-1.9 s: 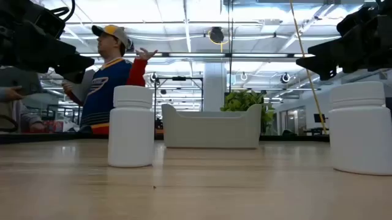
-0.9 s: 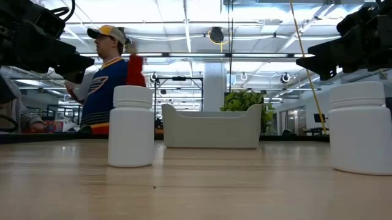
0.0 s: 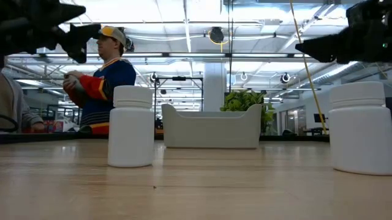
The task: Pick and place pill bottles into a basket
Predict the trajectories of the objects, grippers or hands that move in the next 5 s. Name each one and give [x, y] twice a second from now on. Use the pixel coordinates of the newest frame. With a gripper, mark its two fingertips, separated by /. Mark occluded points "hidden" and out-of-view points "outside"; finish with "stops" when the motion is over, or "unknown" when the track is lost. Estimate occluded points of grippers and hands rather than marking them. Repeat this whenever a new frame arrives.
robot's left gripper: [100, 24]/[84, 7] [98, 12]/outside [101, 11]/outside [104, 19]/[93, 2] stops
robot's right gripper: [301, 45]/[292, 51] [299, 24]/[292, 45] outside/[301, 14] outside outside outside outside outside outside outside outside

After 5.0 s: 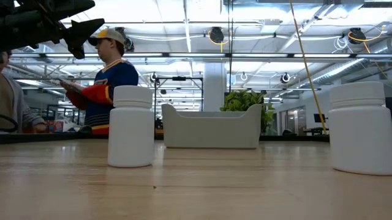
white pill bottle: hidden hidden [385, 62] hidden hidden hidden [211, 4] [209, 37] [218, 66] [227, 96] [229, 111]
robot's right gripper: outside outside outside outside outside outside outside/[222, 4] [217, 32]/[221, 38] [222, 61]/[226, 66] [231, 84]/[235, 87] [232, 102]/[236, 104]

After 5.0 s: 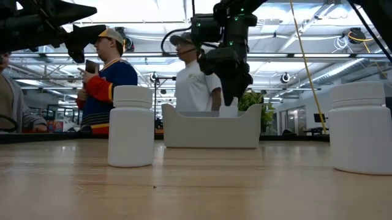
white pill bottle: [229, 111] [230, 116] [238, 125] stops
robot's left gripper: [106, 26]/[96, 10] [106, 27]/[96, 11] [106, 27]/[96, 11] [106, 27]/[96, 11] [106, 28]/[97, 12] [106, 28]/[97, 12] [106, 28]/[97, 11] [108, 25]/[98, 8] [106, 49]/[100, 28] [79, 52]/[66, 23] [22, 67]/[10, 34]
robot's right gripper: [232, 102]/[236, 104] [233, 107]/[237, 109] [240, 117]/[244, 118] [240, 118]/[244, 119] [242, 117]/[247, 119] [235, 84]/[242, 89] [227, 8]/[231, 23] outside/[247, 6] outside outside outside

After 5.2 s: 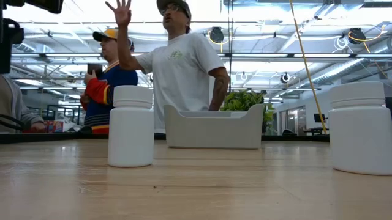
white pill bottle: hidden hidden hidden hidden hidden hidden [37, 103] [86, 61] [136, 18] [163, 19] [176, 49]
robot's left gripper: [4, 74]/outside outside outside outside outside outside [63, 80]/[63, 74] [106, 23]/[110, 15] [139, 1]/outside [160, 4]/outside [183, 27]/[186, 18]

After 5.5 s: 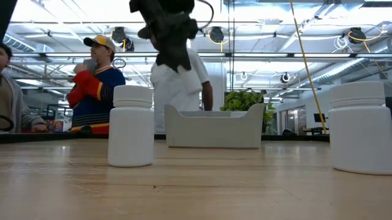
white pill bottle: [189, 79] [188, 97] [186, 111] [185, 120] [184, 125] stops
robot's left gripper: [185, 77]/[189, 72] [188, 90]/[191, 85] [185, 108]/[187, 106] [184, 116]/[185, 115] [184, 120]/[184, 120] [183, 119]/[184, 119] [183, 65]/[185, 60] outside outside outside outside

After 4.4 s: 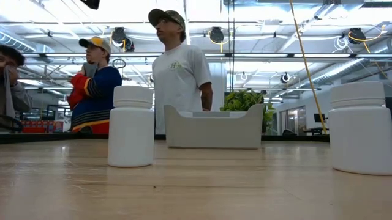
white pill bottle: [361, 128] [361, 128] [361, 128] [361, 128] [361, 128] [361, 128] [361, 128] [360, 128] [359, 128] [357, 127] [326, 93]
robot's right gripper: outside outside outside outside/[273, 5] [324, 10]/[300, 39] [353, 43]/[320, 63] [370, 65]/[330, 82] [377, 84]/[335, 97] [373, 91]/[338, 102] [365, 91]/[342, 98] [305, 14]/[293, 27]

